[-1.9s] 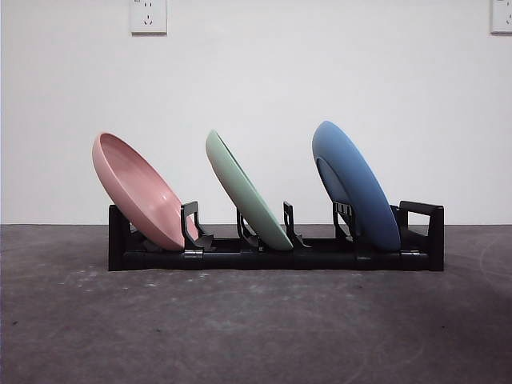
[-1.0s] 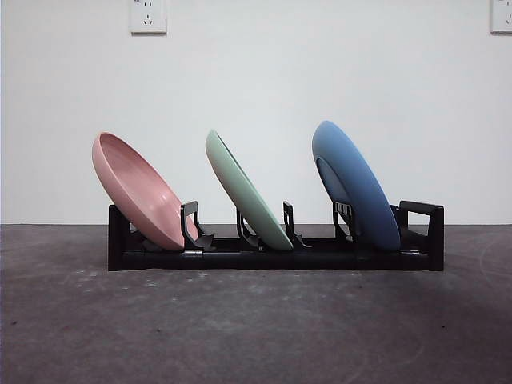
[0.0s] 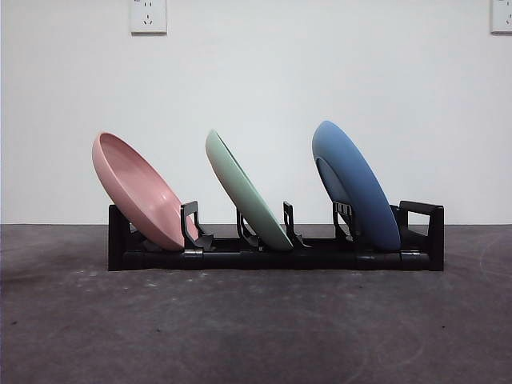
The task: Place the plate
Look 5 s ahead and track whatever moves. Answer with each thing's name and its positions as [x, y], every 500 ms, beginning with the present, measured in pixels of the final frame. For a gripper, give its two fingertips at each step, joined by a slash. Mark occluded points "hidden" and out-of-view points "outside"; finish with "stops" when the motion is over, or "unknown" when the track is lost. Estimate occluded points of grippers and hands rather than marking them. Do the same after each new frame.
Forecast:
blue plate: [357, 186] [357, 186] [357, 186] [357, 186] [357, 186] [356, 187] [355, 164] [370, 98] [395, 30] [470, 44] [510, 117]
right gripper: outside [458, 30]/[474, 44] [404, 17]/[435, 52] [322, 71]/[350, 99] [304, 118]/[335, 137] [314, 128]/[328, 134] [322, 107]/[329, 107] [331, 40]/[337, 38] outside outside [509, 96]/[510, 90]

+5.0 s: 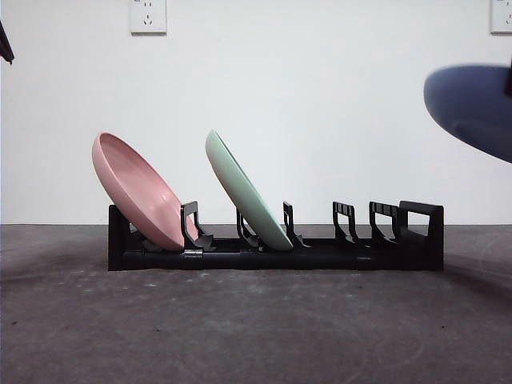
blue plate: [510, 120] [472, 187] [373, 237] [292, 279] [253, 295] [250, 302] stops
pink plate: [144, 192] [144, 192] [144, 192] [144, 192] [144, 192] [144, 192] [144, 192] [144, 192] [144, 192] [143, 189] [141, 173]
left gripper: [0, 80]/[11, 65] [0, 80]/[11, 65] [0, 80]/[11, 65] [0, 80]/[11, 65] [0, 80]/[11, 65] [0, 79]/[12, 64] [8, 70]/[31, 50] [48, 48]/[94, 25] [86, 106]/[131, 104] [87, 142]/[126, 149] [102, 125]/[119, 129]
right gripper: [509, 96]/[510, 90] [455, 170]/[466, 160] [342, 234]/[353, 221] [252, 294]/[263, 278] [217, 327]/[232, 309] [219, 258]/[252, 235] [400, 104]/[429, 95] [467, 98]/[508, 109] [463, 96]/[505, 109] stops

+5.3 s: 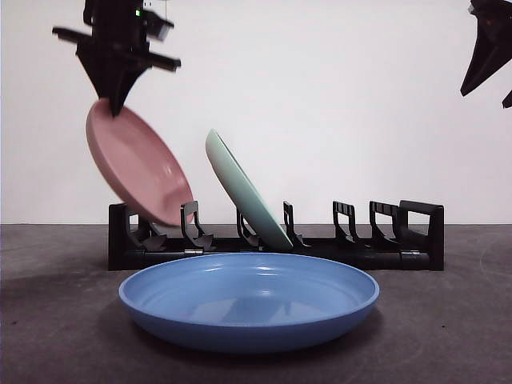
pink plate: [139, 163] [131, 93] [102, 6] [159, 2] [163, 122] [198, 185] [235, 248] [249, 281] [246, 286] stops
left gripper: [110, 114]/[115, 117] [86, 53]/[91, 55] outside outside [62, 93]/[80, 99] [77, 168]/[96, 170] [111, 237]/[127, 239] [118, 282]/[149, 273] [97, 208]/[147, 189] [34, 80]/[59, 60] [0, 34]/[4, 14]
right gripper: [462, 95]/[504, 108] [462, 95]/[504, 108] [462, 96]/[504, 108] [464, 99]/[506, 112] [466, 103]/[508, 116] [468, 106]/[510, 119] [468, 106]/[510, 119] [465, 106]/[508, 119] [457, 105]/[499, 119] [391, 80]/[426, 105] [270, 60]/[299, 94]

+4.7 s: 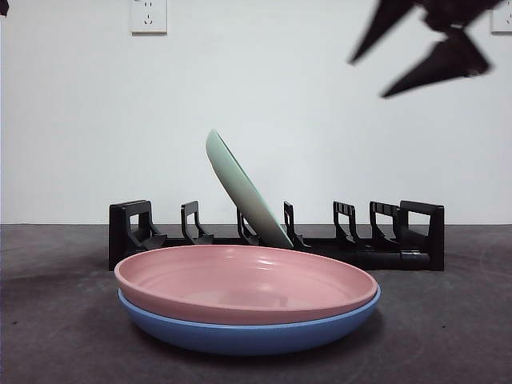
green plate: [247, 191] [247, 191] [247, 191] [247, 191] [246, 191] [231, 147] [233, 87] [244, 26] hidden hidden hidden
right gripper: [350, 63]/[382, 97] [238, 66]/[266, 99] [207, 104]/[236, 131] [195, 125]/[221, 145] [199, 133]/[215, 139] [192, 89]/[202, 87] [181, 42]/[190, 38] outside outside outside outside

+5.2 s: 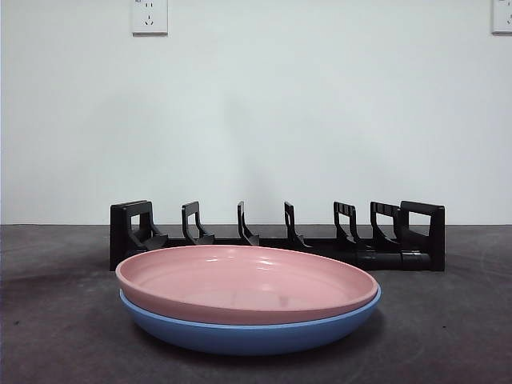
green plate: hidden [178, 14] [179, 89] [242, 166] [251, 221] [249, 251] [246, 268] [247, 276] stops
right gripper: outside outside [125, 50]/[137, 44] [190, 145]/[202, 134] [203, 212]/[213, 199] [202, 253]/[212, 240] [197, 282]/[209, 265] [193, 282]/[211, 260] [221, 211]/[253, 188] [365, 119]/[390, 105] [476, 100]/[501, 86]

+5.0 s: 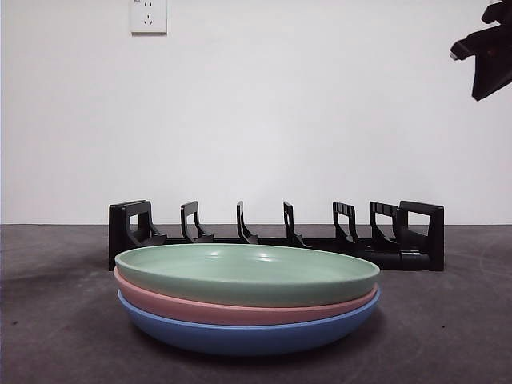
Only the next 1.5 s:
right gripper: [476, 100]/[501, 86] [476, 99]/[501, 86] [474, 99]/[499, 86] [471, 91]/[496, 78]

